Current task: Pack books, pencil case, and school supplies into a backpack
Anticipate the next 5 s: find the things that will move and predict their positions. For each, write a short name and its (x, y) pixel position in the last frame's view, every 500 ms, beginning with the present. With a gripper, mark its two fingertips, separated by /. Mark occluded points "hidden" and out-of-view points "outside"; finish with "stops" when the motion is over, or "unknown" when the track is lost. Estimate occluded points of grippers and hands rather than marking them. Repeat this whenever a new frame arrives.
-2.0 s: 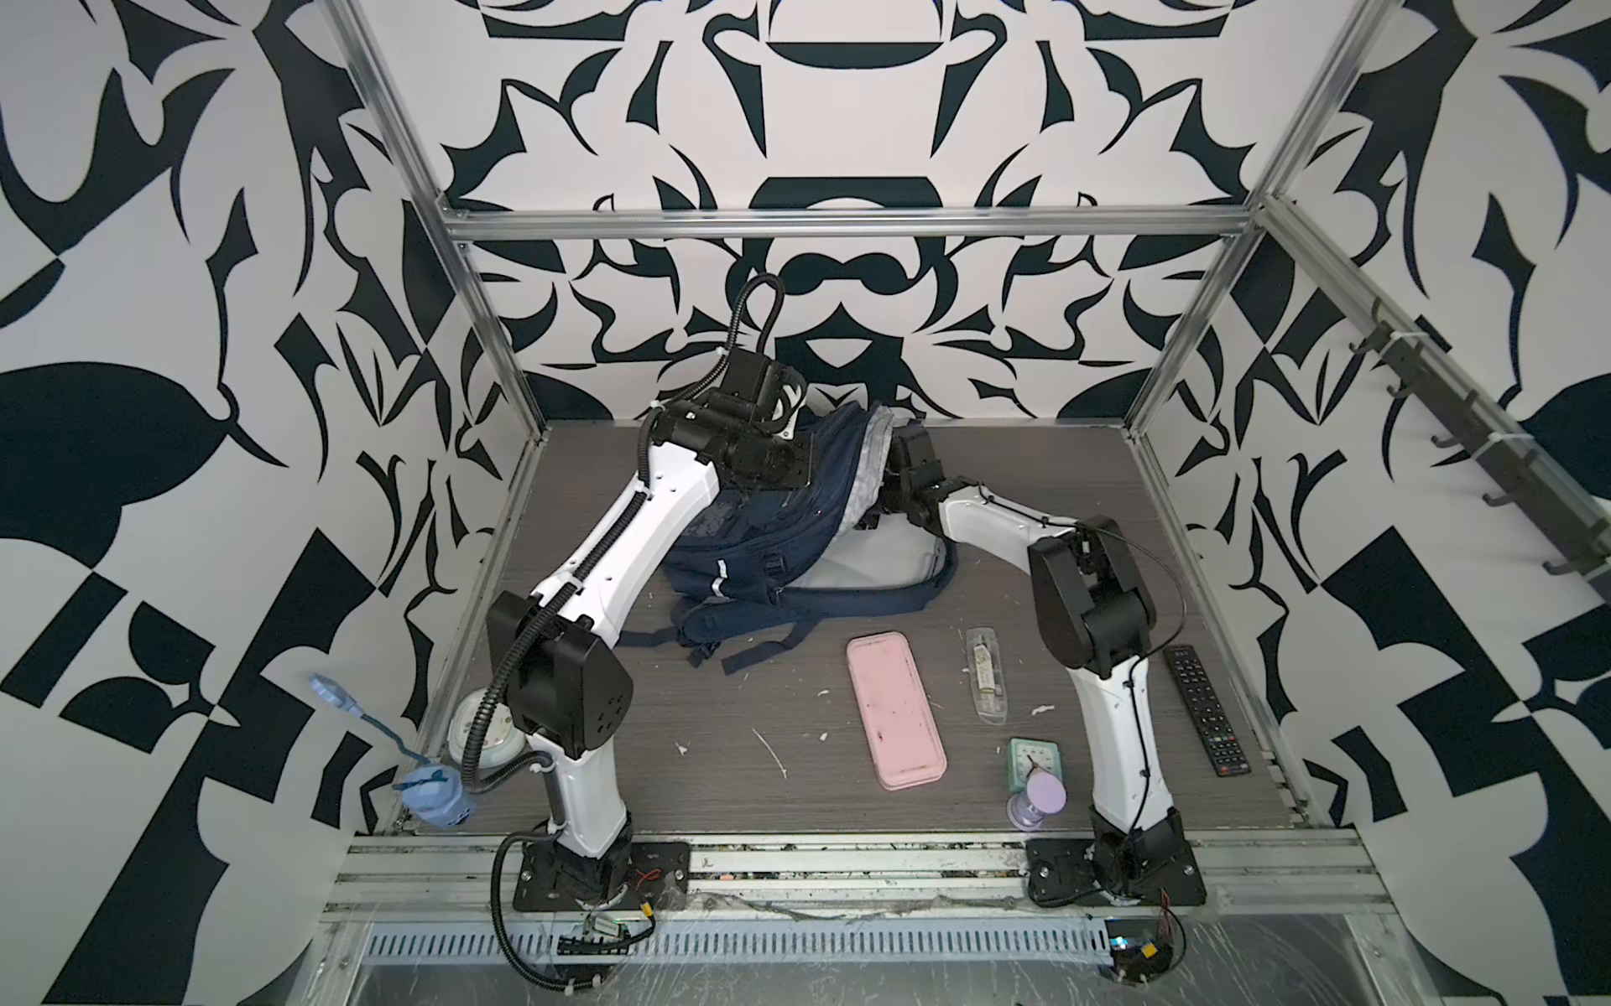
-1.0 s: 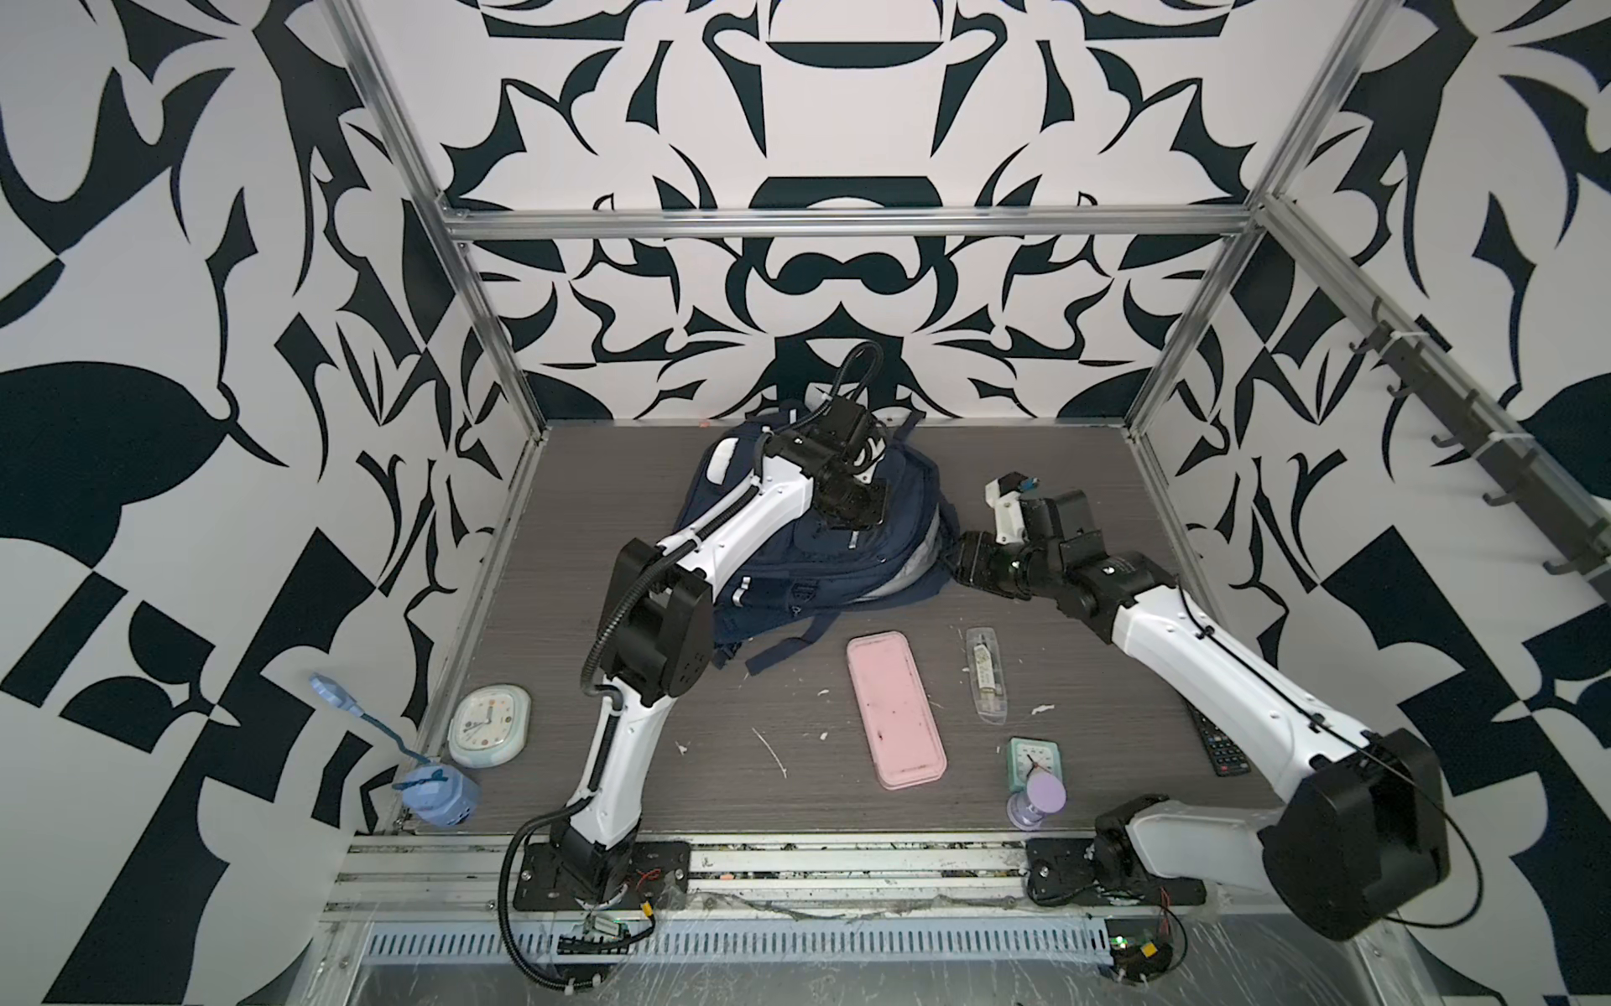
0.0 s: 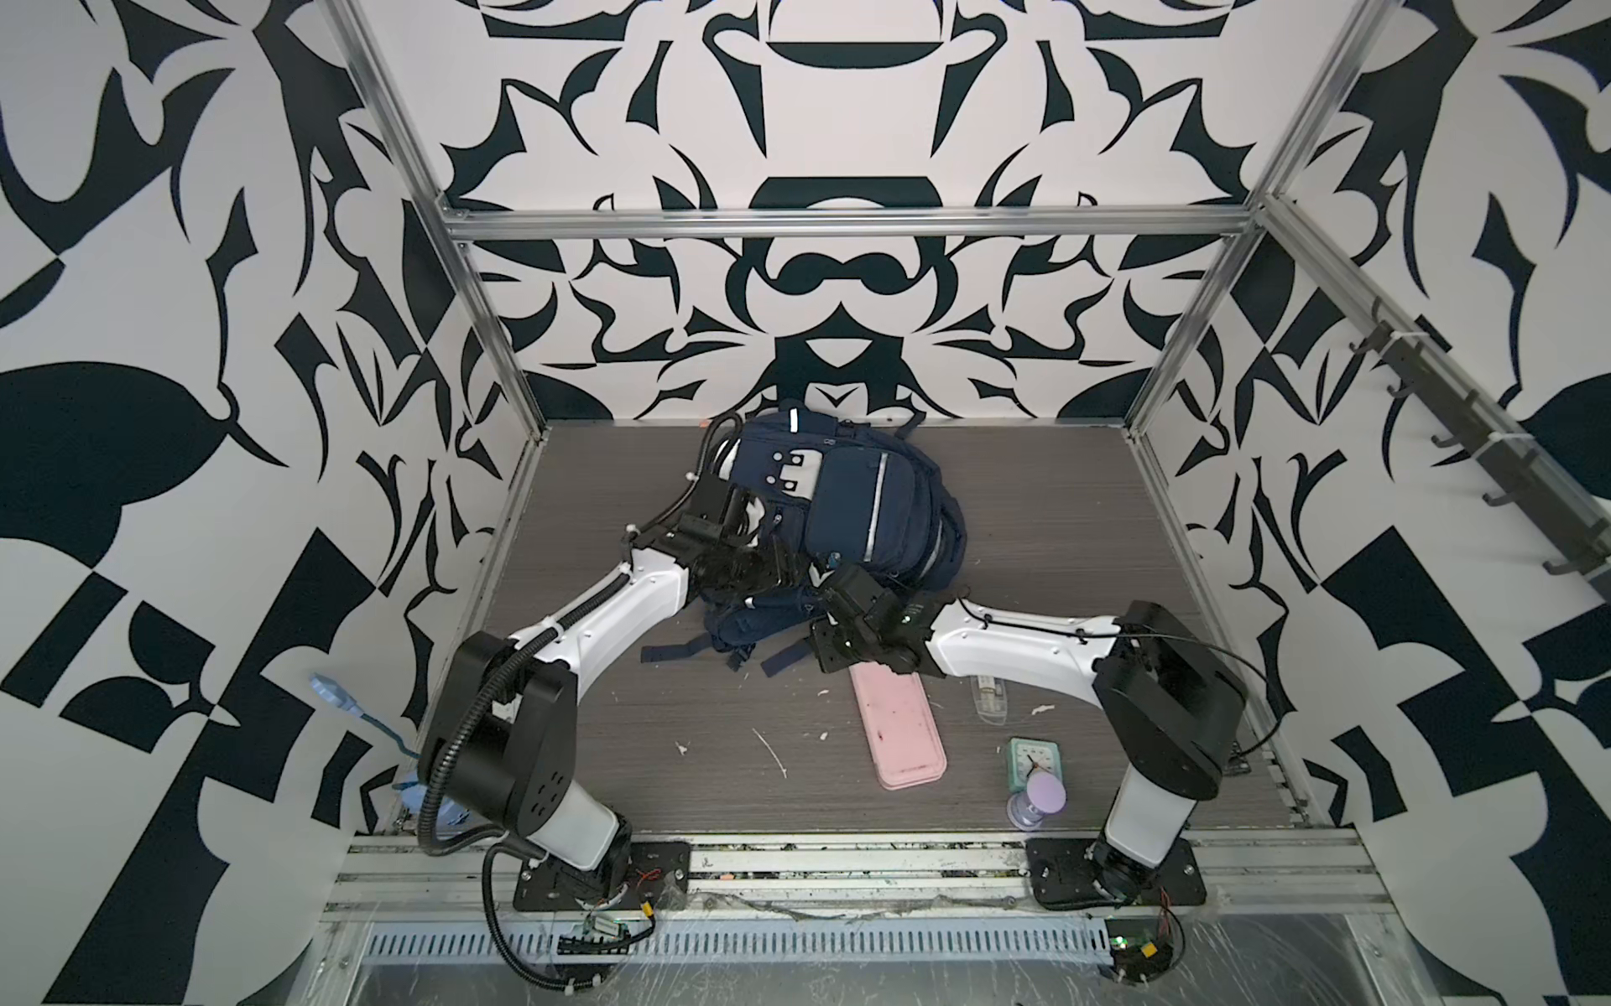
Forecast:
navy blue backpack: (826, 523) (826, 523) (826, 523) (826, 523) (822, 523) (812, 523) (805, 521) (803, 516) (805, 509) (798, 506) (789, 506)
left gripper: (775, 589)/(785, 576) (769, 586)/(777, 574) (760, 592)/(768, 580) (760, 601)/(768, 590) (750, 604)/(757, 594) (725, 599)/(731, 589) (708, 585)/(713, 575) (705, 558)/(707, 548) (707, 537)/(709, 527) (715, 579)/(718, 569) (725, 599)/(728, 589)
right gripper: (810, 626)/(818, 646) (804, 620)/(811, 637) (797, 616)/(804, 633) (794, 608)/(800, 624) (800, 606)/(805, 620) (818, 612)/(823, 624) (846, 613)/(851, 623) (891, 604)/(896, 614) (828, 610)/(833, 620) (777, 615)/(782, 625) (748, 618)/(753, 628)

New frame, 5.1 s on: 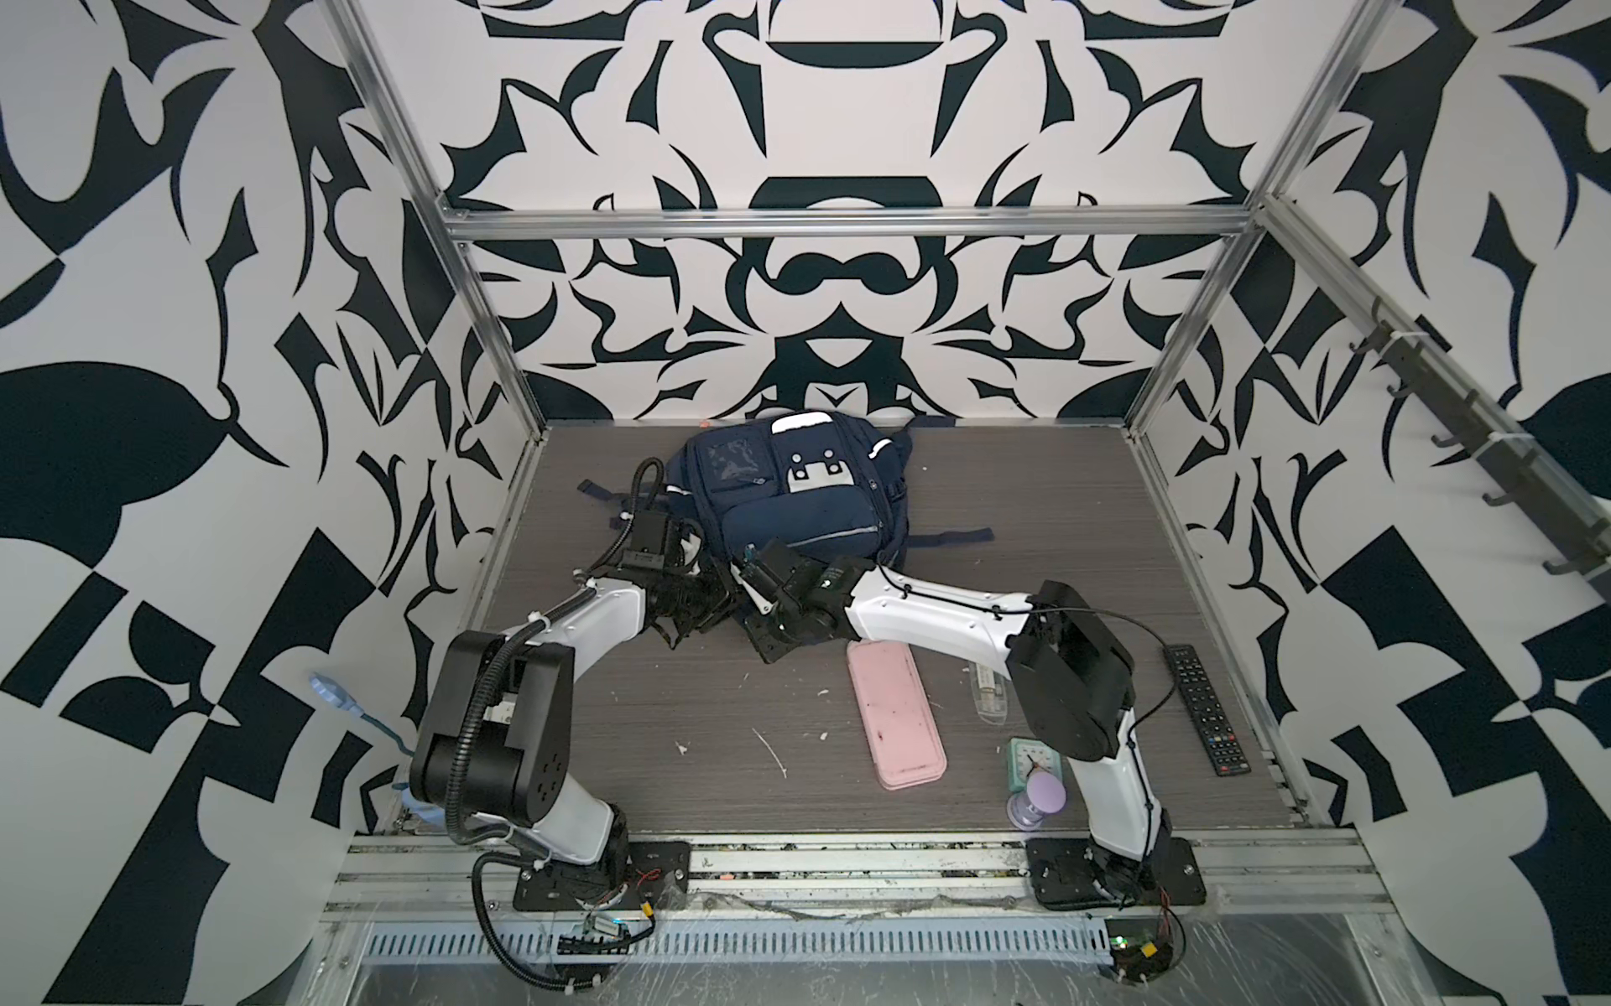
left gripper: (728, 601)/(730, 591) (720, 604)/(722, 594) (703, 601)/(706, 591) (700, 596)/(702, 586) (707, 562)/(709, 552) (707, 551)/(706, 538) (718, 574)/(717, 561) (721, 588)/(721, 576) (710, 586)/(710, 576) stops
right gripper: (743, 619)/(748, 629) (763, 626)/(768, 636) (827, 613)/(832, 623) (873, 599)/(878, 609) (845, 604)/(850, 614) (807, 606)/(813, 616) (766, 608)/(771, 618) (785, 601)/(790, 611) (843, 587)/(848, 597) (876, 570)/(881, 580) (895, 566)/(900, 576)

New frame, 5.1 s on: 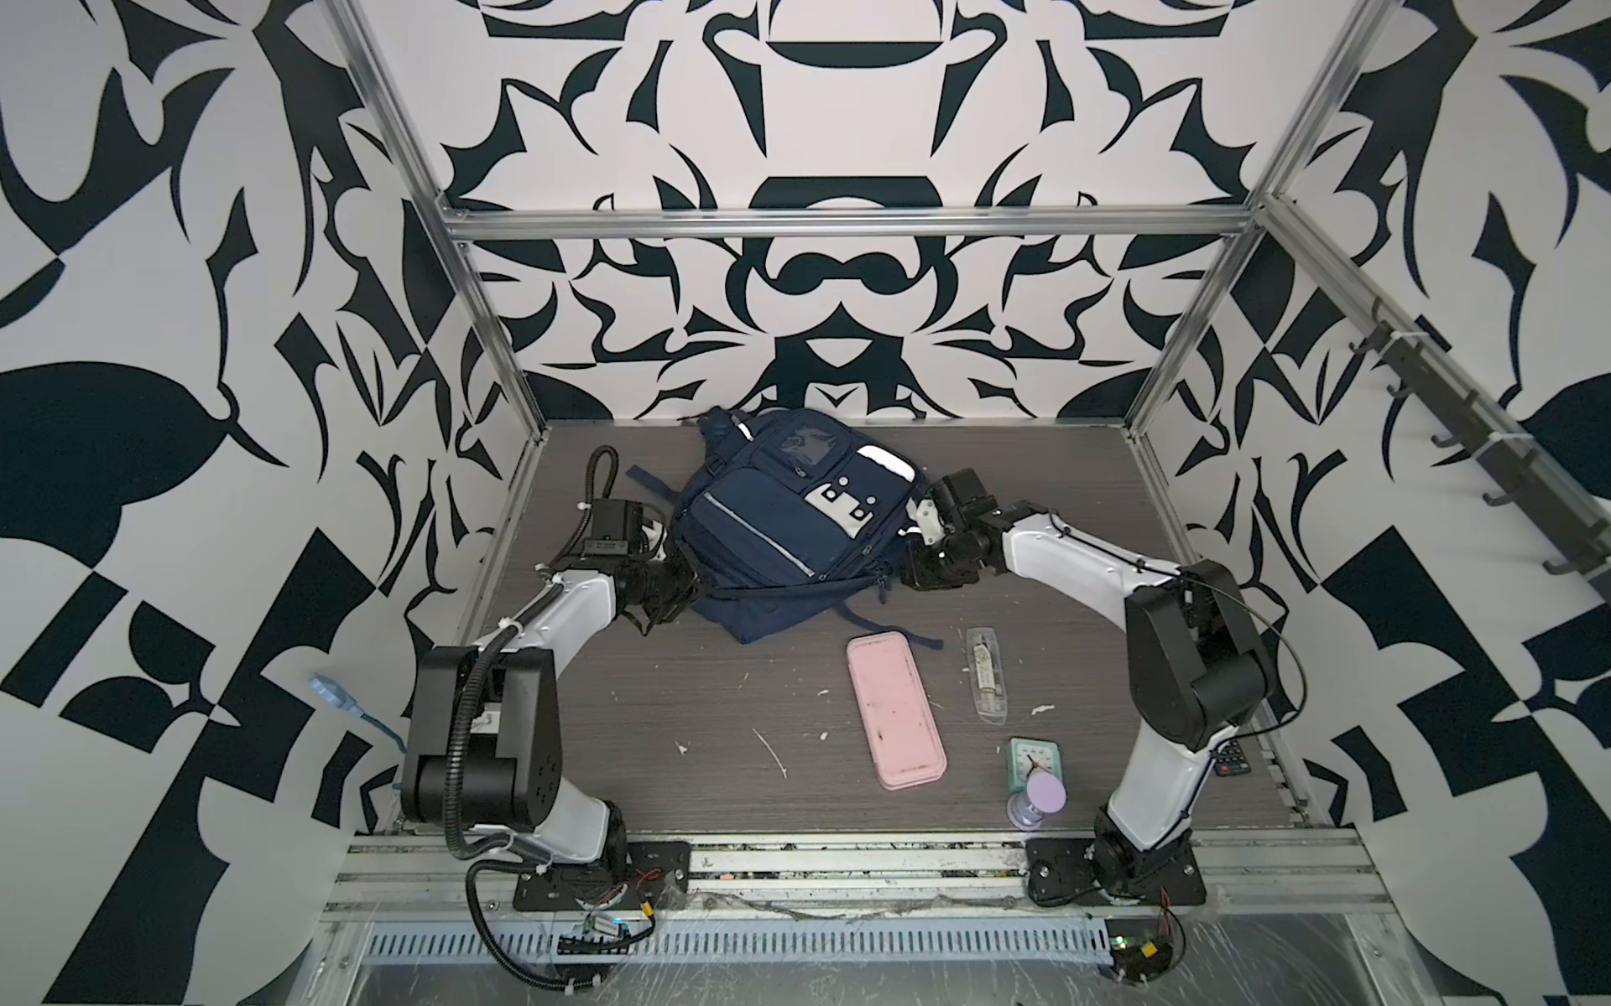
left gripper: (697, 586)/(697, 576) (712, 599)/(715, 589) (715, 601)/(717, 591) (713, 573)/(714, 561) (730, 561)/(732, 549) (751, 568)/(756, 556) (744, 565)/(749, 555) (742, 560)/(744, 550) stops
right gripper: (899, 566)/(904, 576) (911, 558)/(916, 568) (890, 558)/(895, 568) (868, 549)/(873, 559) (847, 562)/(852, 572) (821, 591)/(826, 601) (812, 593)/(817, 604) (869, 544)/(874, 556) stops

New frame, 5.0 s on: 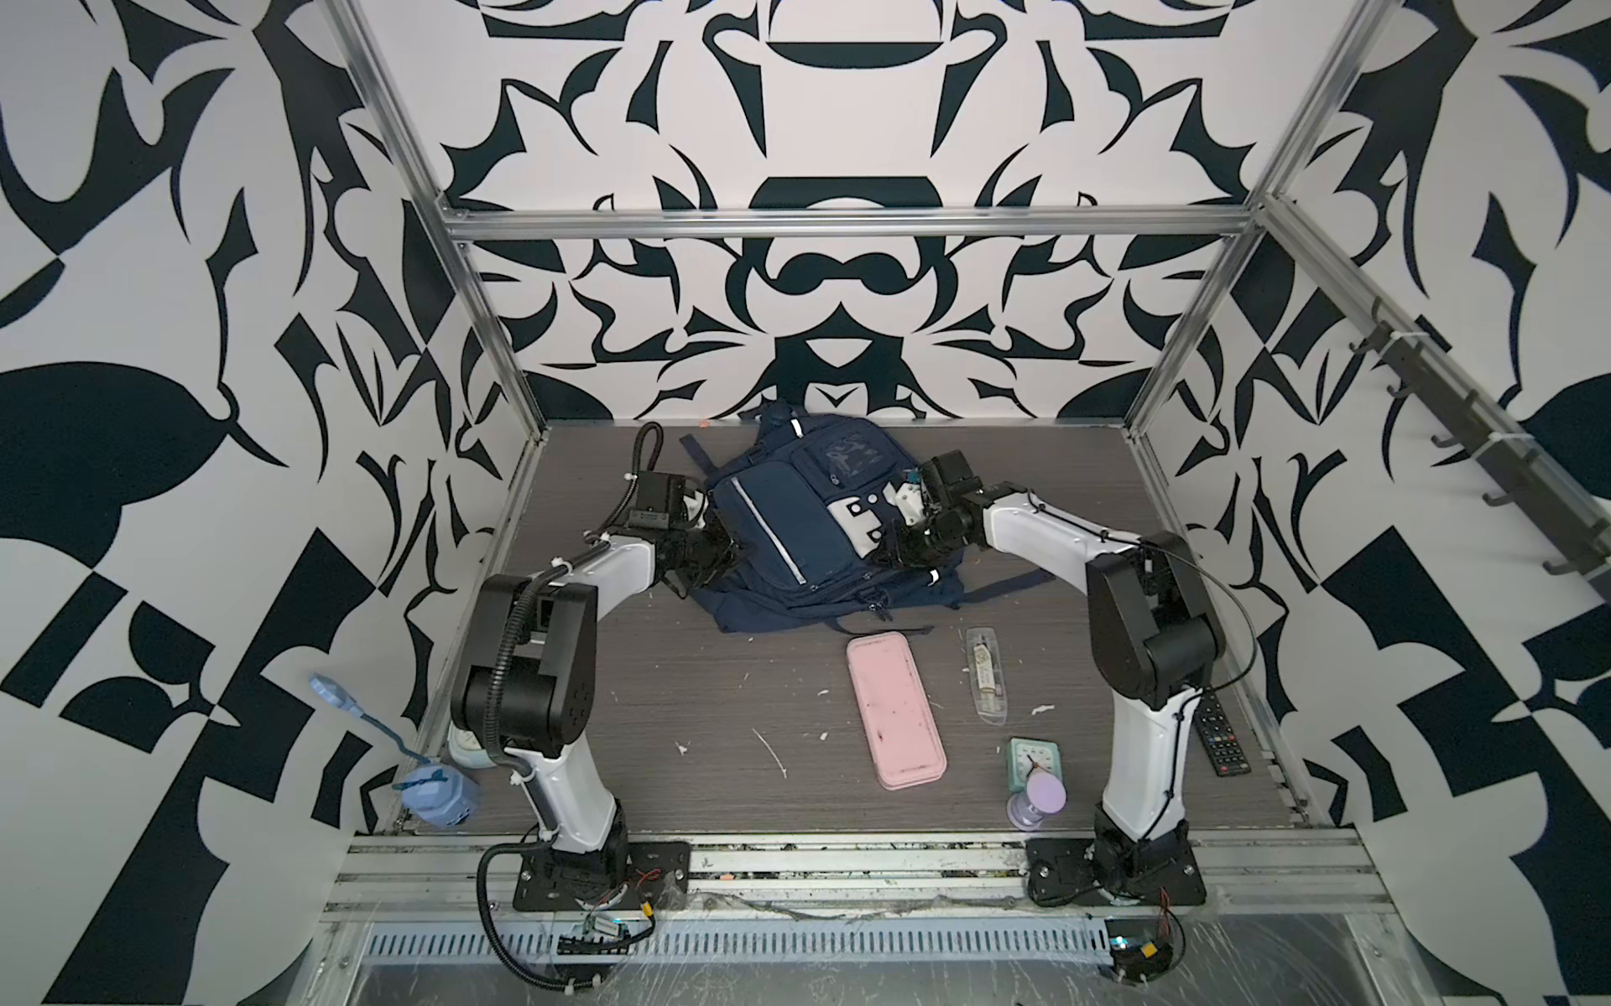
left gripper: (730, 556)/(733, 546) (733, 556)/(735, 546) (733, 556)/(735, 546) (733, 556)/(735, 546) (736, 555)/(739, 545) (745, 548)/(748, 538) (754, 534)/(756, 524) (759, 526)/(762, 516) (760, 526)/(763, 516) (752, 508)/(754, 498) (748, 495)/(751, 485)
right gripper: (881, 548)/(886, 558) (884, 546)/(889, 556) (889, 548)/(894, 558) (895, 561)/(900, 572) (869, 573)/(874, 583) (833, 578)/(838, 589) (835, 568)/(840, 578) (814, 557)/(819, 568) (787, 546)/(792, 556) (817, 546)/(822, 556) (845, 547)/(850, 557)

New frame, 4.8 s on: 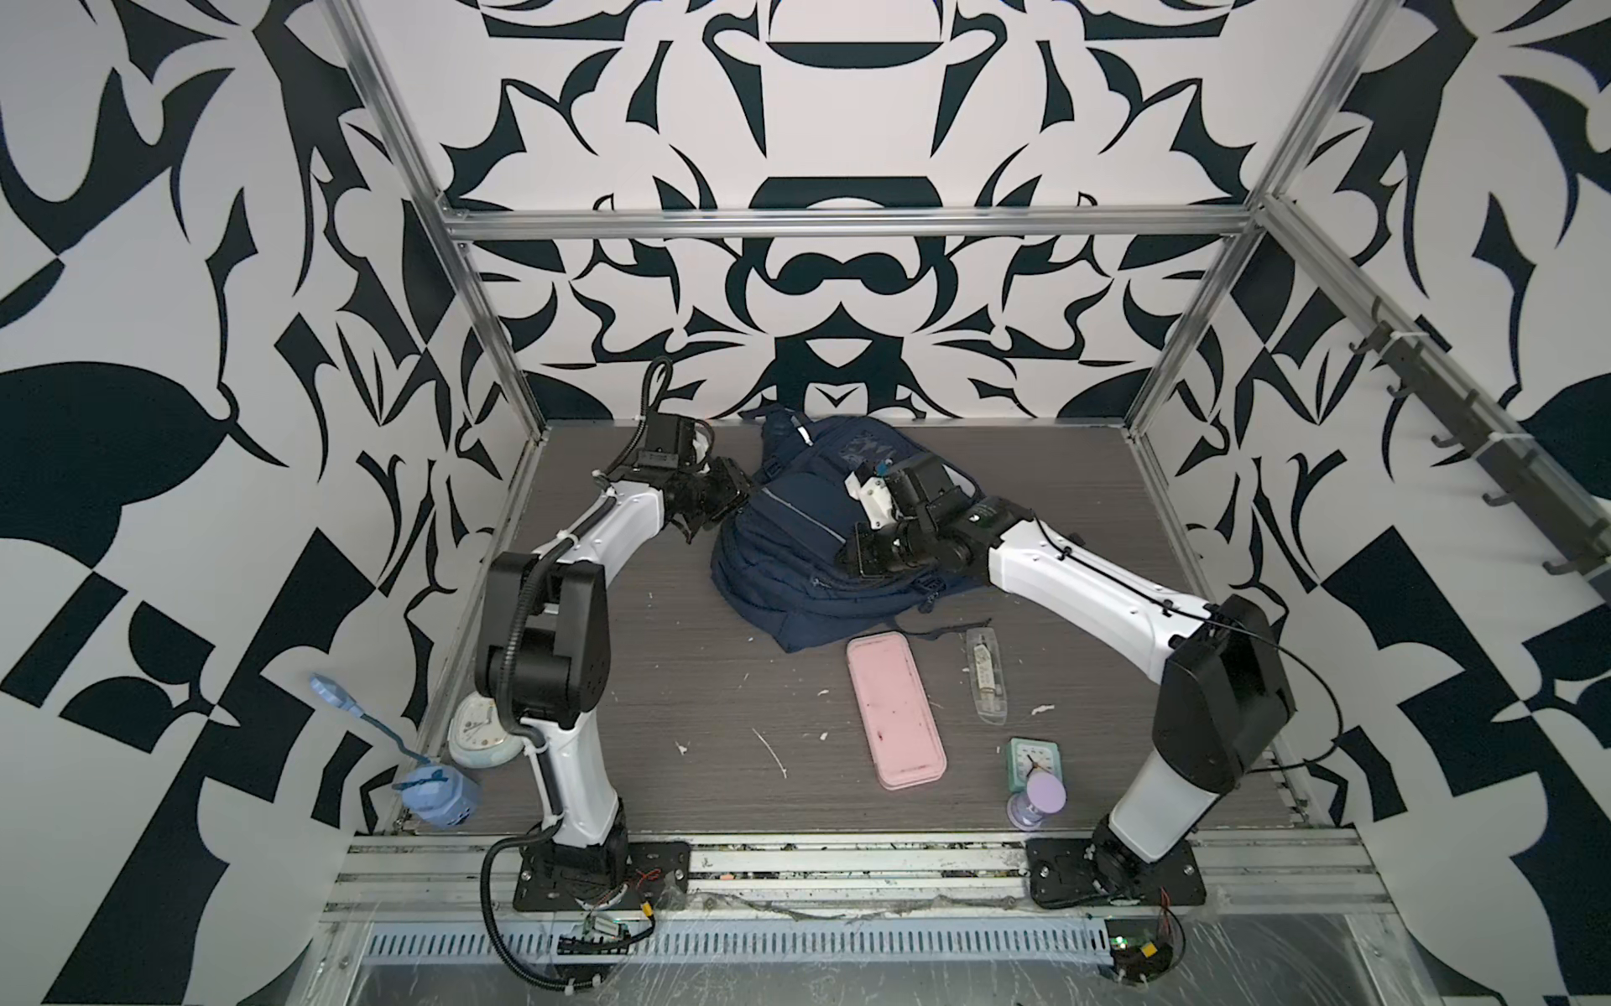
navy blue backpack: (833, 531) (833, 531) (836, 528) (811, 526) (806, 527) (813, 536) (810, 522) (806, 507) (799, 504) stops
left gripper: (745, 495)/(748, 485) (753, 495)/(755, 485) (745, 508)/(748, 498) (716, 537)/(718, 527) (719, 549)/(722, 539) (738, 553)/(740, 543) (749, 549)/(751, 537) (761, 544)/(761, 531) (750, 532)/(750, 519) (733, 526)/(733, 513) (755, 536)/(755, 518)
right gripper: (843, 548)/(848, 558) (848, 546)/(853, 556) (866, 568)/(871, 578) (855, 537)/(860, 547) (853, 522)/(858, 532) (856, 528)/(861, 538) (859, 518)/(864, 528) (863, 507)/(868, 517) (859, 530)/(864, 540) (851, 558)/(856, 568) (841, 563)/(846, 573)

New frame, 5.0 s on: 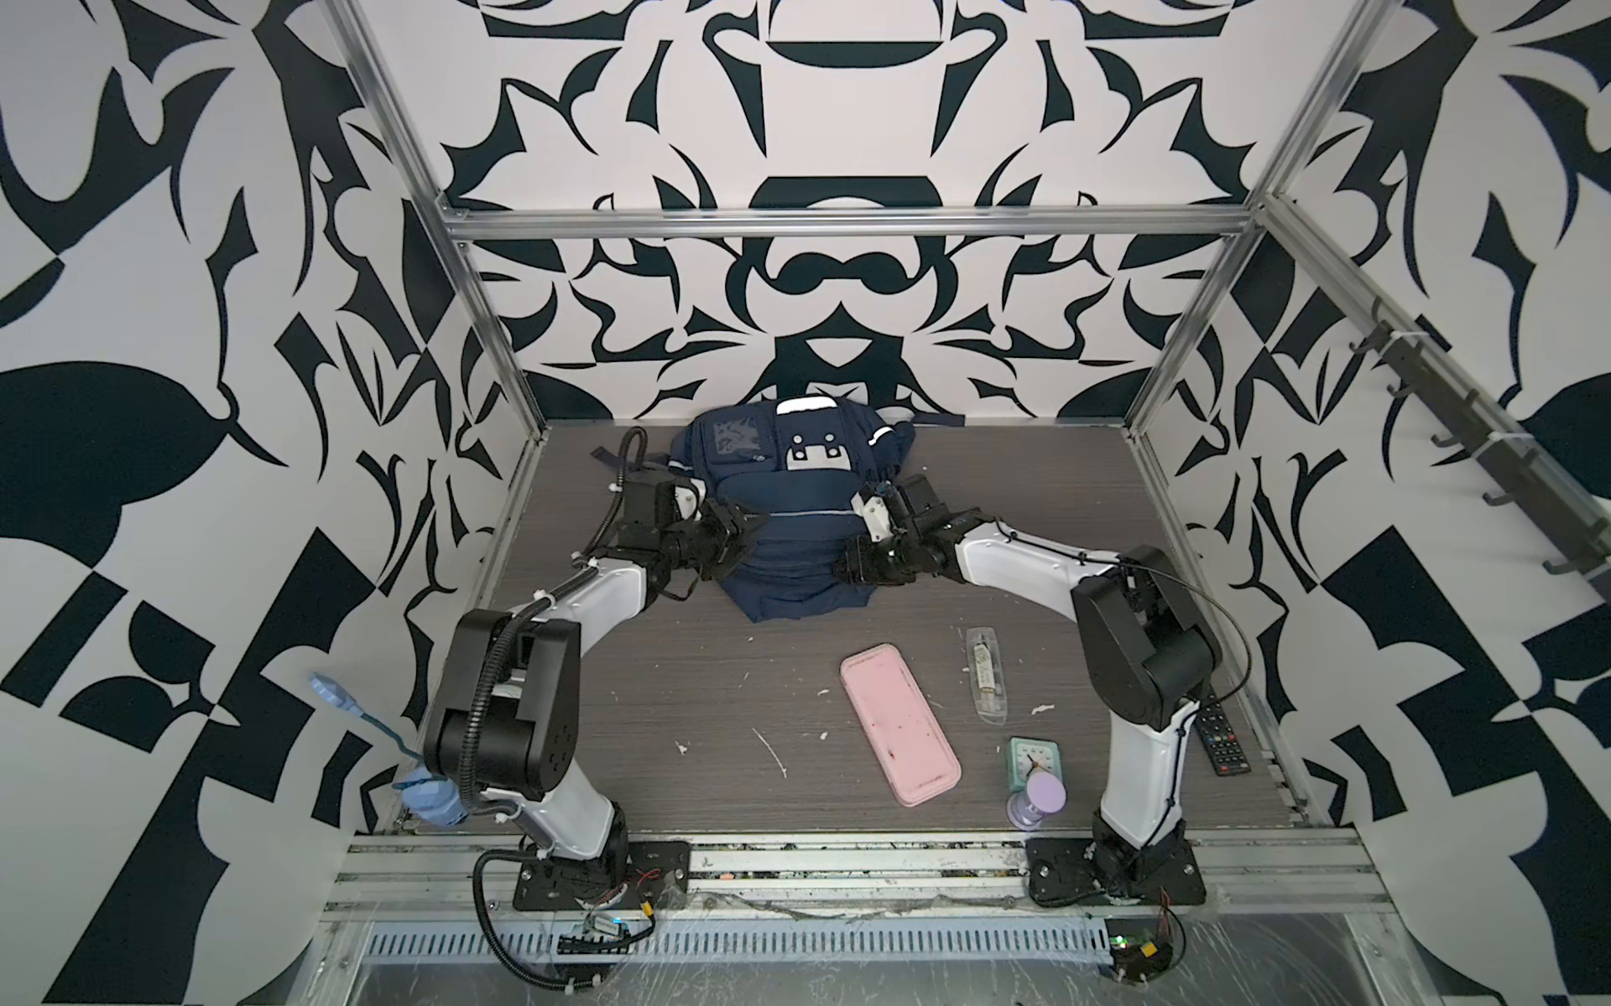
left gripper: (755, 536)/(755, 518) (785, 546)/(783, 528) (791, 544)/(790, 528) (794, 540)/(794, 525) (798, 525)/(798, 513) (798, 523)/(798, 511) (796, 523)/(796, 511) (798, 523)/(798, 511) (798, 523)/(798, 511) (802, 523)/(802, 511) (765, 516)/(765, 503)
right gripper: (841, 563)/(846, 573) (841, 563)/(846, 573) (841, 563)/(846, 573) (843, 560)/(848, 570) (848, 553)/(853, 563) (849, 550)/(854, 560) (854, 546)/(859, 556) (857, 545)/(862, 555) (851, 541)/(856, 551) (808, 543)/(814, 553) (839, 540)/(844, 550)

